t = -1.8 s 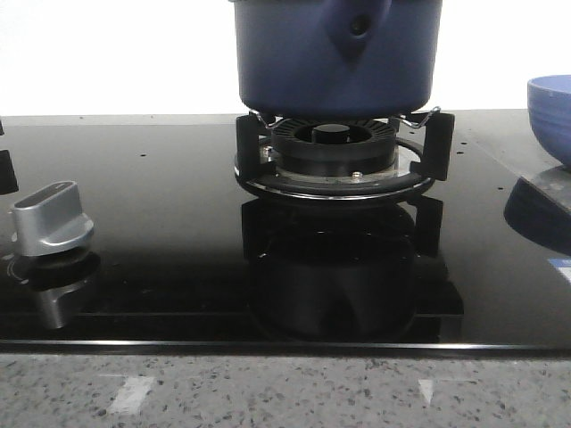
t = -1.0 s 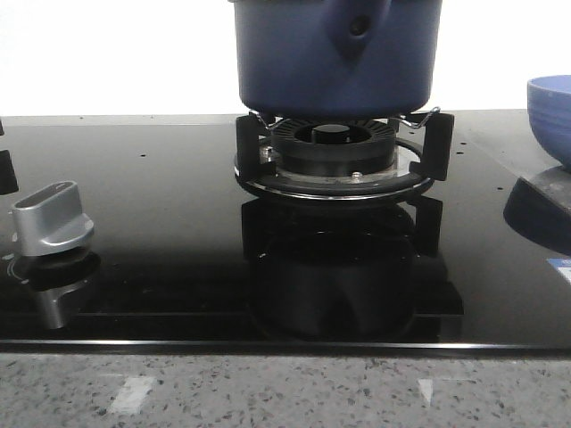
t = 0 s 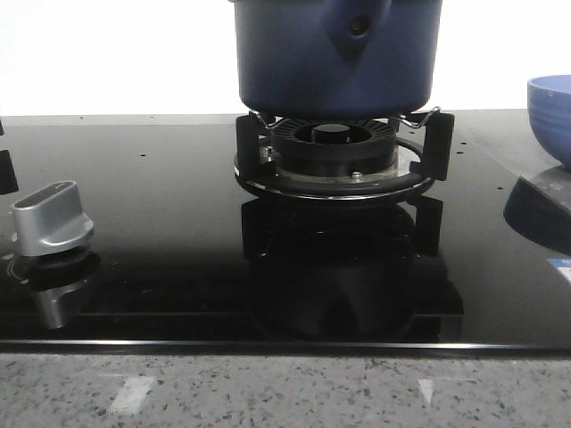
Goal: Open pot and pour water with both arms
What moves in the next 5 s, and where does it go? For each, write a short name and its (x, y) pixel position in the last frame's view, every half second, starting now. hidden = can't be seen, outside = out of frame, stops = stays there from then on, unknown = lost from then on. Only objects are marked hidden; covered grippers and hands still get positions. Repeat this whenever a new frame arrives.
dark blue pot: (336, 57) (336, 57) (336, 57) (336, 57) (336, 57) (341, 57) (345, 57) (349, 57) stops

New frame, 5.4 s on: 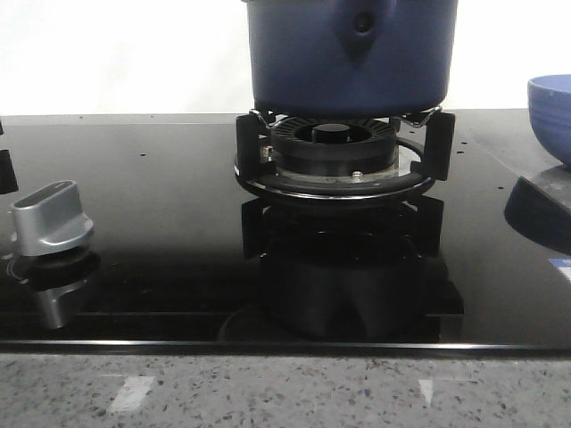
light blue bowl: (551, 118) (551, 118) (551, 118) (551, 118) (551, 118) (551, 118) (550, 103) hidden hidden hidden hidden

